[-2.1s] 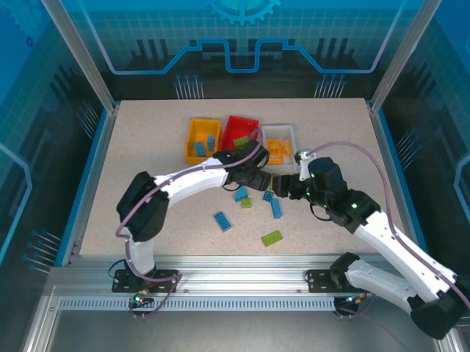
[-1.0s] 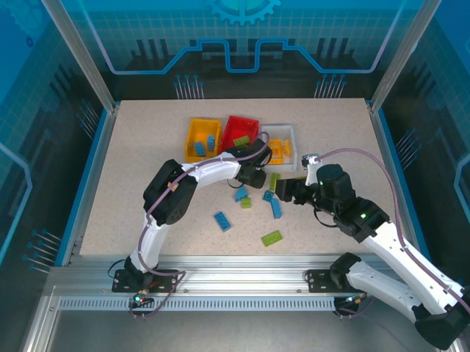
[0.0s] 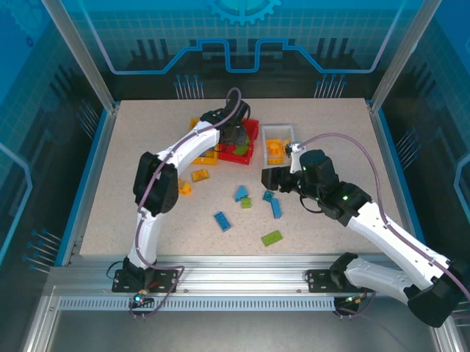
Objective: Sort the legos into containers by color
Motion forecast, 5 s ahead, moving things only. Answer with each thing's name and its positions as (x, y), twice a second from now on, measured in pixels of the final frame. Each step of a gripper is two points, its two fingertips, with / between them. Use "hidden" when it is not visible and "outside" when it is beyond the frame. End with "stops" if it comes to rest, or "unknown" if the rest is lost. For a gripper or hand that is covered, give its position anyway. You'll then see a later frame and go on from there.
robot's left gripper: (231, 138)/(239, 139) (227, 141)/(242, 142) (181, 152)/(199, 148) (153, 180)/(171, 174) (153, 184)/(171, 178) (155, 184)/(173, 178) (160, 189)/(178, 183) (152, 202)/(169, 195) (165, 202)/(182, 195) (221, 192)/(238, 190) (231, 189)/(248, 189)
robot's right gripper: (264, 172)/(281, 169) (261, 173)/(278, 171) (205, 190)/(223, 177) (185, 179)/(199, 164) (186, 178)/(200, 166) (190, 182)/(202, 173) (199, 190)/(210, 180) (195, 183)/(204, 174) (211, 181)/(217, 176) (283, 146)/(290, 146) (283, 151)/(291, 151)

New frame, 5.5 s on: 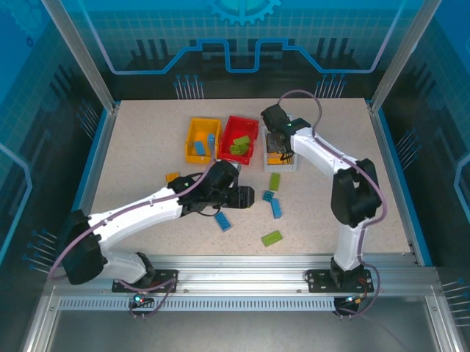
blue sloped brick: hidden hidden (241, 194) (241, 194) (240, 194) hidden hidden (203, 136) stops
robot's left gripper: (232, 196)/(250, 197) (227, 196)/(253, 195) (229, 198)/(249, 190) (233, 199)/(248, 193) (236, 197)/(246, 192) (203, 161)/(213, 155) (192, 127)/(203, 122) (195, 136)/(210, 130) (178, 131)/(195, 121) (144, 200)/(160, 187) (138, 215)/(154, 201)
robot's right gripper: (275, 146)/(291, 145) (275, 169)/(296, 168) (279, 176)/(299, 175) (279, 177)/(299, 175) (279, 177)/(299, 176) (247, 193)/(265, 185) (224, 180)/(242, 171) (224, 180)/(243, 171) (219, 187)/(238, 177) (179, 198)/(194, 184) (178, 196)/(186, 188)

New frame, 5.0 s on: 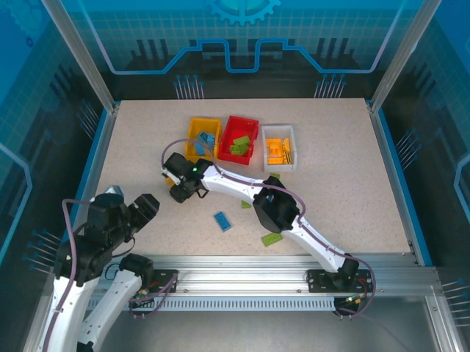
orange curved brick: (175, 186) (224, 153) hidden hidden (282, 144) hidden (283, 142) stops
robot's left gripper: (138, 215)/(154, 201) (160, 205)/(174, 192) (217, 193)/(234, 188) (236, 196)/(254, 193) (236, 196)/(255, 194) (219, 207)/(241, 204) (209, 228)/(231, 221) (203, 234)/(223, 225) (208, 229)/(226, 221) (215, 227)/(232, 220) (214, 220)/(223, 217)
robot's right gripper: (178, 196)/(186, 188) (203, 187)/(211, 181) (274, 142)/(283, 142) (277, 140)/(287, 140) (276, 139)/(291, 138) (273, 134)/(293, 132) (263, 186)/(283, 181) (271, 187)/(292, 184) (274, 186)/(294, 185) (272, 186)/(293, 184) (263, 191)/(282, 188)

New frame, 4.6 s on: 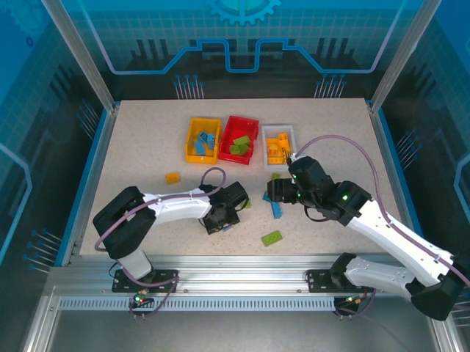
blue rectangular brick: (222, 221) (215, 214) hidden hidden (205, 150) stops
robot's left gripper: (216, 228)/(231, 221) (210, 213)/(219, 210) (191, 142)/(200, 139) (197, 139)/(206, 137) (188, 138)/(206, 134) (148, 179)/(169, 166) (126, 216)/(145, 200) (120, 237)/(137, 221) (123, 239)/(139, 224) (133, 238)/(149, 224) (175, 210)/(188, 199)
robot's right gripper: (272, 186)/(293, 184) (257, 193)/(275, 189) (235, 170)/(251, 164) (228, 154)/(245, 151) (227, 157)/(246, 155) (181, 183)/(201, 173) (167, 184)/(188, 174) (166, 186)/(185, 177) (168, 182)/(180, 176) (174, 181)/(184, 176) (248, 152)/(260, 151)

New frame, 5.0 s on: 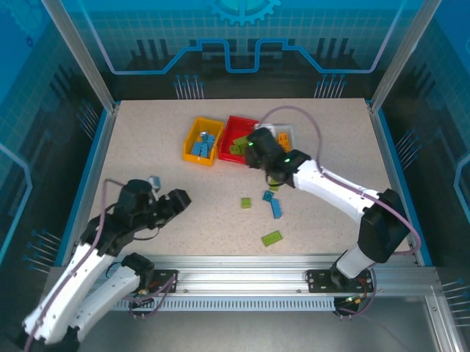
long blue brick: (276, 208) (276, 208) (276, 208) hidden hidden hidden hidden hidden hidden (199, 146) (199, 147)
robot's left gripper: (176, 210)/(189, 199) (226, 206)/(246, 205) (235, 207)/(255, 207) (247, 209)/(268, 209) (265, 216)/(286, 217) (269, 211)/(278, 211) (270, 205)/(276, 205) (204, 154)/(210, 153) (197, 141)/(202, 141) (192, 146)/(206, 145) (201, 150)/(224, 148)
robot's right gripper: (250, 152)/(262, 151) (276, 156)/(287, 157) (271, 149)/(289, 151) (287, 149)/(306, 152) (315, 189)/(335, 191) (319, 204)/(337, 205) (308, 206)/(325, 203) (264, 201)/(279, 196) (239, 196)/(255, 189) (242, 182)/(259, 177) (269, 182)/(286, 185)

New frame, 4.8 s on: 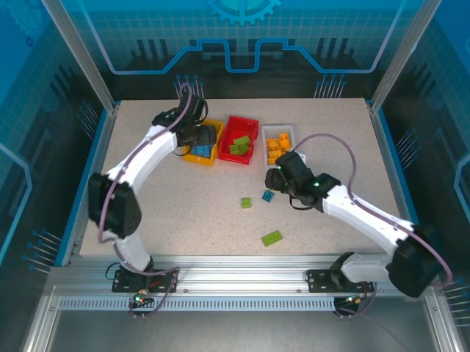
long green brick: (275, 182) (275, 182) (275, 182) hidden hidden hidden hidden (231, 144) stops
robot's left gripper: (190, 140)/(210, 138) (219, 184)/(240, 184) (219, 195)/(239, 194) (215, 191)/(235, 190) (205, 184)/(226, 181) (198, 183)/(221, 179) (200, 185)/(223, 181) (232, 202)/(253, 208) (258, 193)/(277, 205) (261, 195)/(270, 201) (253, 188)/(260, 192)
robot's right gripper: (272, 176)/(289, 180) (265, 181)/(281, 184) (270, 181)/(281, 183) (278, 184)/(285, 186) (248, 160)/(255, 161) (233, 131)/(239, 132) (229, 134)/(242, 138) (266, 164)/(281, 166) (297, 208)/(312, 210) (295, 213)/(310, 216) (285, 213)/(300, 214)

